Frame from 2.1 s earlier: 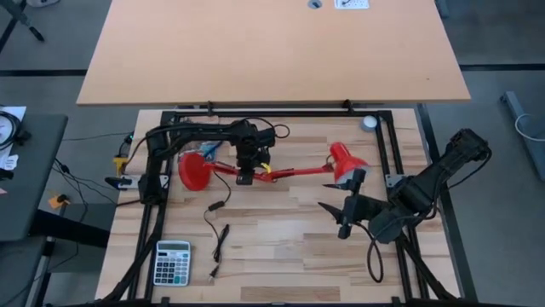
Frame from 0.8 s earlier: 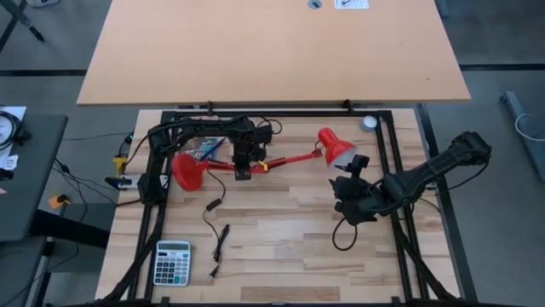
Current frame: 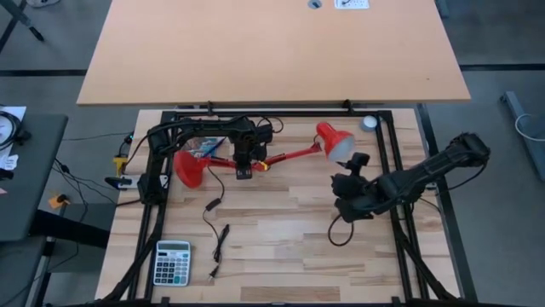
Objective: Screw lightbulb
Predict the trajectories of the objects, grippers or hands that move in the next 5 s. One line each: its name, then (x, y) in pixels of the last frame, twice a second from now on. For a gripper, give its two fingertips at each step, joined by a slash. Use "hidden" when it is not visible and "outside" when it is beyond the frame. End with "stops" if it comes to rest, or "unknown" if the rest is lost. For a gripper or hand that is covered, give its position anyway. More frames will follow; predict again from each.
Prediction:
white light bulb: (339, 147) (330, 131) (325, 136) (324, 135) (323, 134) (323, 134) (323, 134) (323, 134) (323, 134) (324, 136) (323, 144)
left gripper: (248, 168)/(248, 162) (248, 168)/(248, 162) (243, 173)/(244, 166) (240, 174)/(242, 163) (238, 174)/(240, 160) (249, 174)/(251, 151) (262, 176)/(260, 150) (265, 177)/(260, 151) (275, 174)/(271, 150) (281, 169)/(278, 148) (280, 170)/(278, 154)
right gripper: (330, 177)/(337, 162) (325, 174)/(334, 159) (332, 175)/(339, 159) (331, 176)/(338, 161) (329, 177)/(337, 162) (331, 168)/(341, 155) (328, 154)/(340, 140) (326, 152)/(336, 138) (326, 152)/(337, 137) (326, 152)/(337, 137) (323, 157)/(333, 142)

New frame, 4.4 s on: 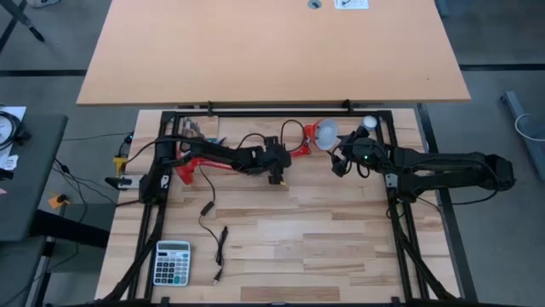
white light bulb: (324, 134) (323, 142) (322, 150) (322, 159) stops
left gripper: (281, 169)/(278, 147) (280, 169)/(278, 153) (279, 170)/(279, 159) (278, 171)/(279, 165) stops
right gripper: (327, 151)/(337, 136) (324, 156)/(334, 141) (320, 162)/(330, 146) (317, 167)/(327, 152) (317, 165)/(326, 152) (323, 166)/(322, 153) (324, 169)/(323, 154) (320, 171)/(329, 157) (318, 170)/(333, 157) stops

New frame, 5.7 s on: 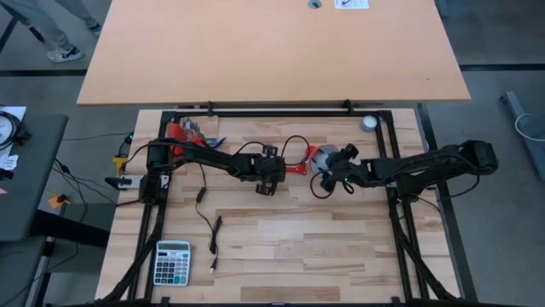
right gripper: (320, 168)/(328, 155) (321, 171)/(332, 158) (322, 175)/(335, 160) (324, 178)/(339, 163) (321, 171)/(336, 159) (322, 169)/(332, 156) (326, 171)/(326, 156) (328, 173)/(324, 156) (322, 176)/(333, 158) (324, 171)/(341, 162) (320, 168)/(336, 156)

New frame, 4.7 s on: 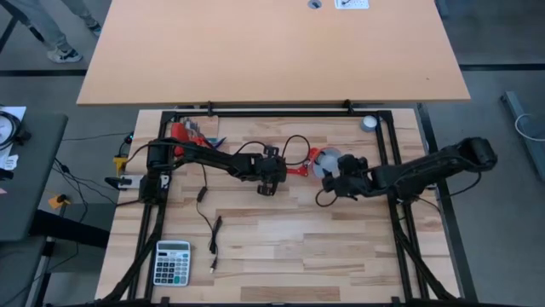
red desk lamp: (255, 156) (255, 156) (255, 156) (256, 157) (256, 157) (256, 156) (256, 156) (256, 156) (256, 153) (257, 152) (263, 140)
white light bulb: (327, 163) (326, 162) (325, 162) (325, 164) (326, 165) (327, 165) (327, 164) (327, 164) (333, 170) (343, 182) (351, 195)
left gripper: (280, 172)/(281, 167) (280, 172)/(281, 167) (280, 172)/(281, 167) (280, 173)/(281, 168) (280, 173)/(281, 168) (280, 172)/(281, 167) (280, 172)/(281, 167) (280, 172)/(281, 167) (281, 169)/(282, 164) (282, 167)/(283, 162) (285, 154)/(286, 149)
right gripper: (323, 170)/(340, 159) (318, 167)/(333, 154) (321, 170)/(328, 156) (328, 172)/(324, 156) (331, 175)/(323, 156) (329, 178)/(330, 158) (328, 176)/(332, 158) (327, 174)/(332, 158) (330, 180)/(336, 162) (339, 193)/(347, 173) (347, 206)/(356, 186)

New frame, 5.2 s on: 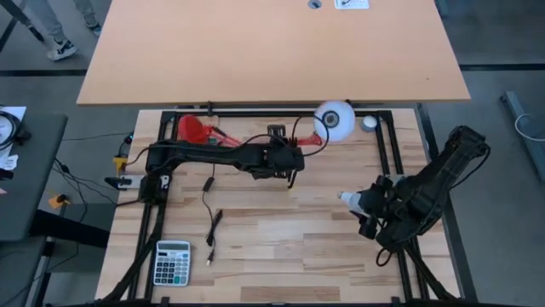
red desk lamp: (266, 134) (272, 139) (277, 137) (277, 138) (276, 141) (270, 154) stops
left gripper: (287, 148)/(287, 142) (284, 153)/(284, 125) (290, 154)/(290, 125) (292, 155)/(295, 127) (293, 159)/(299, 132) (291, 176)/(297, 149) (297, 187)/(304, 159) (297, 188)/(303, 163) (298, 184)/(302, 166) (299, 177)/(301, 171) (299, 174)/(301, 169)

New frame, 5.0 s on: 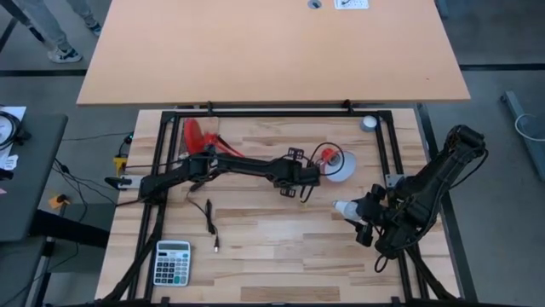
red desk lamp: (268, 156) (268, 148) (267, 142) (267, 142) (268, 142) (269, 141) (270, 137) stops
white light bulb: (348, 208) (347, 208) (345, 204) (342, 187) (343, 179) (340, 180) hidden hidden hidden hidden (337, 179)
left gripper: (299, 174)/(301, 169) (298, 164)/(299, 158) (298, 155)/(298, 150) (297, 154)/(297, 149) (297, 154)/(297, 149) (296, 153)/(296, 148) (290, 150)/(290, 145) (282, 147)/(281, 142) (278, 145)/(276, 141) (276, 145)/(273, 141) (274, 143)/(271, 139)
right gripper: (345, 219)/(354, 200) (343, 219)/(352, 200) (341, 214)/(350, 196) (336, 195)/(349, 180) (337, 185)/(349, 173) (330, 184)/(343, 170) (309, 182)/(323, 161) (287, 177)/(300, 154) (273, 171)/(286, 151) stops

